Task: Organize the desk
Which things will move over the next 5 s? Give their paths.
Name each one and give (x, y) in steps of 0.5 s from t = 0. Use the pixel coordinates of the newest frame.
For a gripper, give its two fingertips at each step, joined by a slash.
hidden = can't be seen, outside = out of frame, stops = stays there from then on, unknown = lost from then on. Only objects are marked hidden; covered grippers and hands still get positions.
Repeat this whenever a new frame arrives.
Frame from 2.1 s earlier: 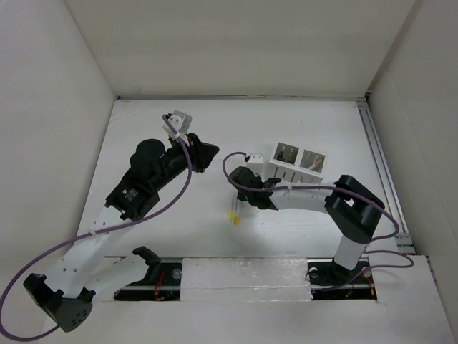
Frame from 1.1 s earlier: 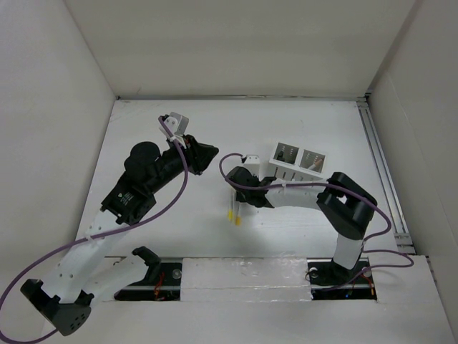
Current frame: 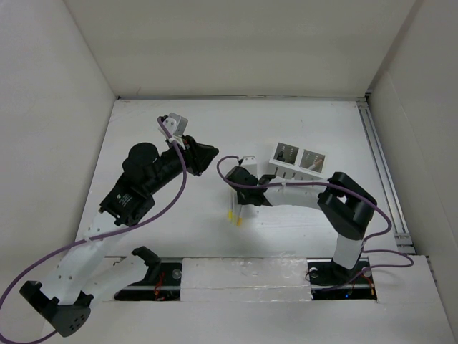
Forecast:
white pen with orange cap: (241, 211) (244, 212) (246, 210) (254, 197) (296, 160) (321, 142) (318, 150) (315, 158) (315, 164) stops
robot's right gripper: (242, 197)/(246, 197) (236, 198)/(244, 196) (239, 198)/(240, 198) (250, 180)/(251, 180) (298, 136)/(299, 137) (337, 127)/(338, 128) (335, 134)/(336, 135) (326, 135)/(331, 140) (280, 146)/(280, 146) (229, 189)/(237, 189) (231, 192)/(234, 192)

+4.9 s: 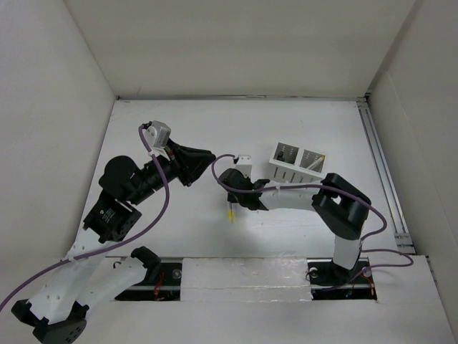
white pen with pale yellow cap: (233, 208) (233, 208) (246, 216) (250, 219) (252, 221) (252, 221) (249, 222) (249, 223) (271, 186) (322, 151) (322, 149)
robot's right gripper: (231, 192)/(234, 192) (228, 190)/(233, 190) (240, 193)/(240, 193) (240, 189)/(249, 190) (240, 204)/(250, 203) (241, 206)/(253, 205) (242, 208)/(248, 208) (246, 207)/(247, 207) (273, 170)/(274, 171) (344, 134)/(345, 135) (337, 134)/(338, 135)

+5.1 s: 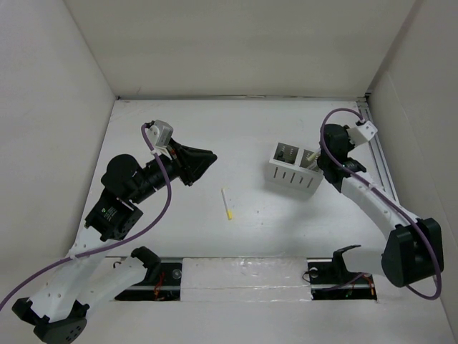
white pen with pale yellow cap: (319, 150) hidden hidden hidden (305, 167) stops
white pen with bright yellow cap: (226, 204) (226, 204) (226, 204) (226, 204) (226, 204) (226, 204) (226, 204) (226, 204) (226, 204) (230, 204) (238, 205)
robot's right gripper: (335, 136)/(336, 137) (332, 138)/(333, 139) (318, 133)/(319, 135) (234, 157)/(242, 158) (211, 190)/(228, 187) (217, 189)/(227, 188) (219, 183)/(229, 183) (220, 190)/(229, 189) (221, 191)/(227, 191) (226, 191)/(227, 191) (238, 194)/(239, 194)

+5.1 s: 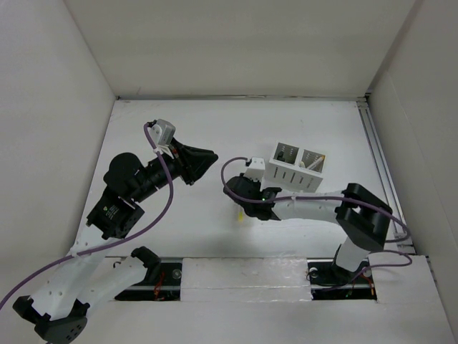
white pen with bright yellow cap: (240, 205) (265, 177) (311, 152) hidden hidden hidden hidden hidden hidden hidden hidden
robot's right gripper: (240, 189)/(241, 189) (268, 157)/(269, 157) (332, 137)/(333, 138) (337, 141)/(337, 142) (330, 140)/(331, 141) (326, 142)/(327, 143) (326, 143)/(327, 144) (325, 138)/(329, 142) (294, 136)/(310, 148) (242, 168)/(257, 160) (248, 206)/(249, 183)

